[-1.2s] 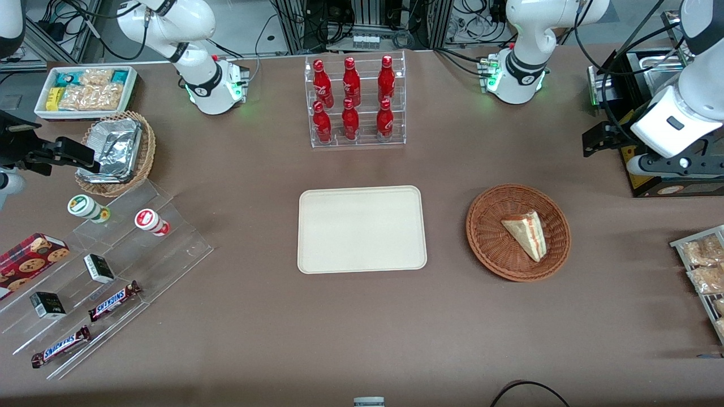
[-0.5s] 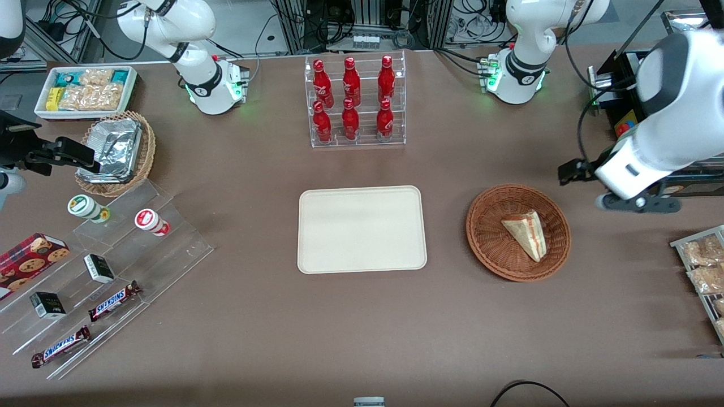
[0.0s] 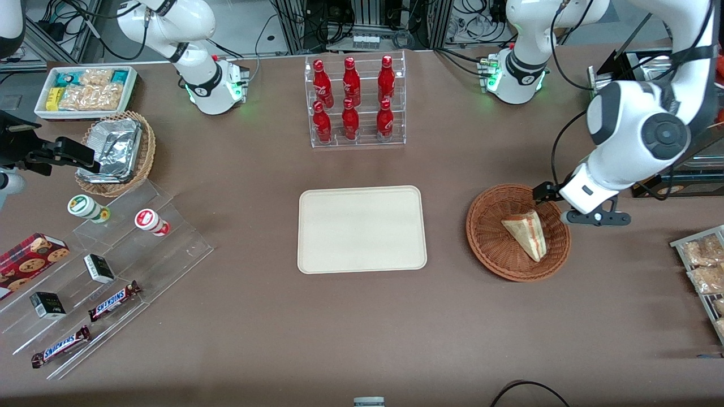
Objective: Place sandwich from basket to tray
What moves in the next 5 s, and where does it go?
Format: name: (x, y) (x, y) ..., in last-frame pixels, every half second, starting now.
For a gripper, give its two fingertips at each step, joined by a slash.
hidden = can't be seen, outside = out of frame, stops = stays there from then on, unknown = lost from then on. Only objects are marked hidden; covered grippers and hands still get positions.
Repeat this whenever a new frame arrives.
triangular sandwich: (526, 235) (526, 235) (526, 235) (527, 236) (529, 238) (501, 243) (444, 249) (399, 244) (361, 234) stops
gripper: (539, 202)/(574, 204) (533, 216)/(563, 207) (524, 227)/(546, 209) (515, 229)/(535, 211) (523, 229)/(531, 223) (507, 229)/(511, 227) (437, 236)/(442, 235) (382, 227)/(387, 226) (357, 219)/(362, 218) (358, 218)/(362, 217) (344, 220)/(367, 215)

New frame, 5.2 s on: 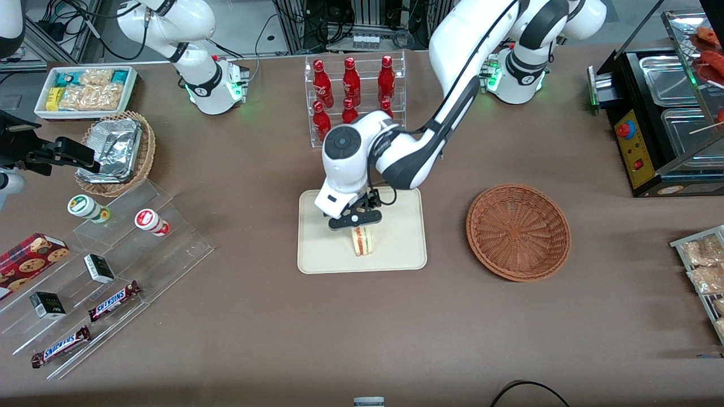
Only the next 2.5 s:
gripper: (338, 218)/(368, 213) (363, 226)/(398, 219) (431, 237)/(467, 232) (495, 215)/(534, 214) (563, 179)/(605, 185) (587, 156)/(635, 162)

